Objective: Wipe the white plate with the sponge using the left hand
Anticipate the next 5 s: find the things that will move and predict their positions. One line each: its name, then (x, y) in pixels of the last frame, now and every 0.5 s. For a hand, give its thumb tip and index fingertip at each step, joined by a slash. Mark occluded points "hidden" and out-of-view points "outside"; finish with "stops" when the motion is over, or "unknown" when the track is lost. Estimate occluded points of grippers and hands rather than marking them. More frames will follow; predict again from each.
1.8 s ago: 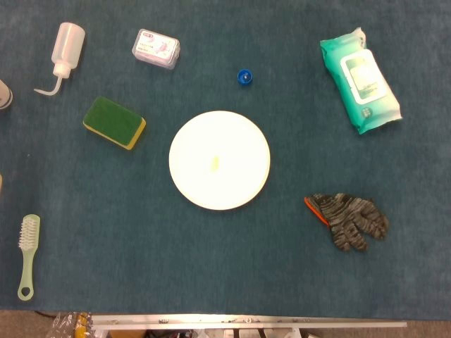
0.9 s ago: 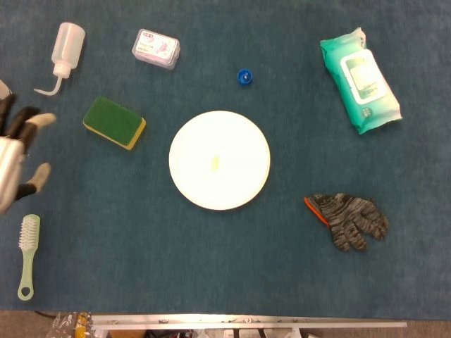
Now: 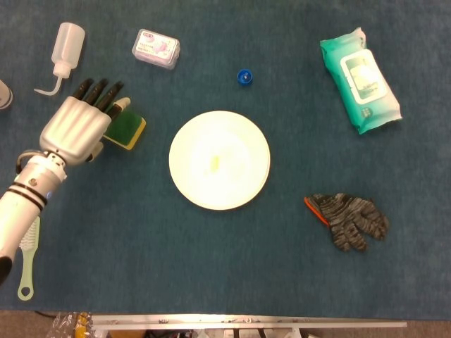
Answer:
green and yellow sponge: (114, 123) (114, 123) (114, 123) (116, 124) (136, 130) (157, 138) (183, 150) (200, 150) (209, 150) (202, 139) (190, 135)
five-fingered robot hand: (101, 144)/(129, 101) (95, 139)/(121, 94) (93, 136)/(114, 96) (98, 136)/(117, 98) (119, 141)/(140, 103) (143, 148)/(165, 111) (172, 159)/(195, 129) (191, 160)/(216, 132) (200, 160)/(225, 134) (191, 149)/(217, 123) (180, 146)/(207, 120)

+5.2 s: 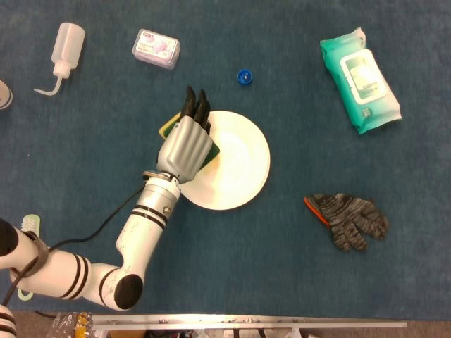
green and yellow sponge: (190, 142) (190, 145) (204, 158) (213, 163) (218, 157) (207, 160) (203, 150) (188, 136) (160, 125) (118, 123) (115, 119)
five-fingered robot hand: (179, 152)/(207, 127) (176, 154)/(208, 132) (188, 167)/(222, 145) (196, 172)/(230, 151) (200, 165)/(237, 146) (190, 168)/(225, 147) (187, 158)/(221, 138) (173, 144)/(205, 122) (146, 136)/(175, 106) (107, 138)/(129, 97) (105, 135)/(122, 77)

